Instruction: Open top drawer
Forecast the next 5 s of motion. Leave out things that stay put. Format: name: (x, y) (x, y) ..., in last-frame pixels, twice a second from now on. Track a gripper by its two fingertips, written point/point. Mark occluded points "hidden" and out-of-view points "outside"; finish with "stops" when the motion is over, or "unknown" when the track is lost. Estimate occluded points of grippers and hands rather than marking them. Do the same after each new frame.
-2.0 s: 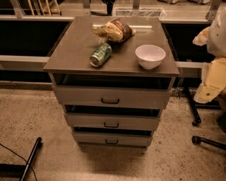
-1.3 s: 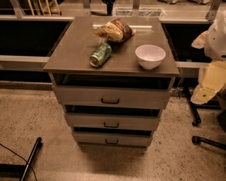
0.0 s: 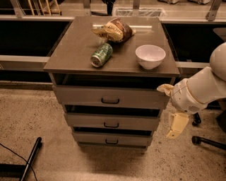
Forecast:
white gripper with yellow fingers: (157, 89)/(168, 137) (155, 88)/(164, 136) (153, 85)/(161, 133) (152, 82)/(158, 128) (152, 81)/(155, 124) (151, 81)/(153, 121) (149, 83)/(150, 120) (149, 86)/(148, 110) (148, 88)/(148, 108) (149, 89)/(150, 111) (149, 88)/(152, 118)

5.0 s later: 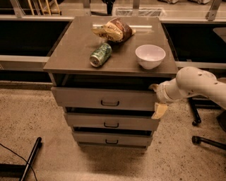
grey drawer with black handle: (112, 92) (112, 92) (112, 92) (112, 92) (112, 92) (112, 92) (112, 92) (111, 94) (111, 97) stops
white gripper with yellow fingers: (149, 88)/(152, 118) (150, 80)/(152, 118) (148, 80)/(150, 117) (147, 80)/(151, 117) (147, 81)/(151, 117) (145, 83)/(149, 118) (143, 87)/(147, 117) (144, 92)/(146, 112) (144, 100)/(147, 112) (145, 98)/(150, 118) (145, 89)/(154, 124)

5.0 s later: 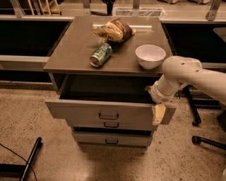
grey drawer with black handle: (111, 99) (111, 99) (111, 99) (110, 102) (110, 105) stops
white gripper with yellow fingers: (145, 89)/(154, 124) (145, 92)/(154, 126) (144, 102)/(151, 130) (144, 109)/(150, 131) (144, 111)/(151, 132) (143, 108)/(150, 130) (141, 103)/(149, 125) (140, 97)/(145, 112) (142, 97)/(144, 103) (142, 103)/(144, 107) (142, 110)/(143, 112)

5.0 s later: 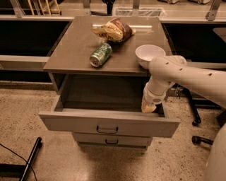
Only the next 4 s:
grey drawer with black handle: (110, 105) (110, 105) (109, 108) (109, 112) (109, 113) (109, 113) (108, 116) (108, 117) (108, 118)
white gripper with yellow fingers: (142, 110)/(143, 112) (141, 111)/(144, 115) (139, 104)/(146, 121) (140, 98)/(149, 127) (139, 95)/(150, 129) (146, 95)/(155, 132) (150, 100)/(159, 139) (154, 96)/(164, 140) (157, 91)/(169, 141)

